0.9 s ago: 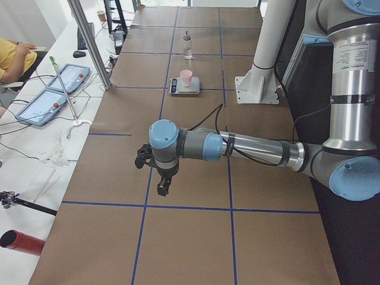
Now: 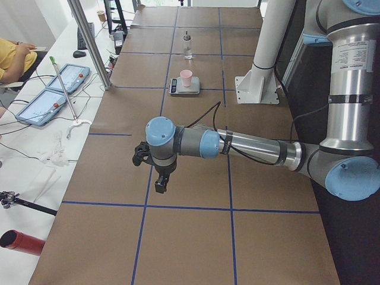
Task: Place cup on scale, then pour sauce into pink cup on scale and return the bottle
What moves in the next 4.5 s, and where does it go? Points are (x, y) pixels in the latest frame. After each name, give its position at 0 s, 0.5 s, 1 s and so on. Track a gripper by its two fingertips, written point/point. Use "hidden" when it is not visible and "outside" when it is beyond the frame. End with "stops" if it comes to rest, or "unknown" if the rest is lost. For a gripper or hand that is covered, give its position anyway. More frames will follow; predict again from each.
robot's left gripper: (164, 189)/(172, 170) (164, 190)/(172, 171) (166, 204)/(172, 183) (165, 209)/(171, 187) (165, 208)/(171, 186) (172, 214)/(176, 192) (173, 217)/(177, 194) (172, 215)/(176, 192) stops

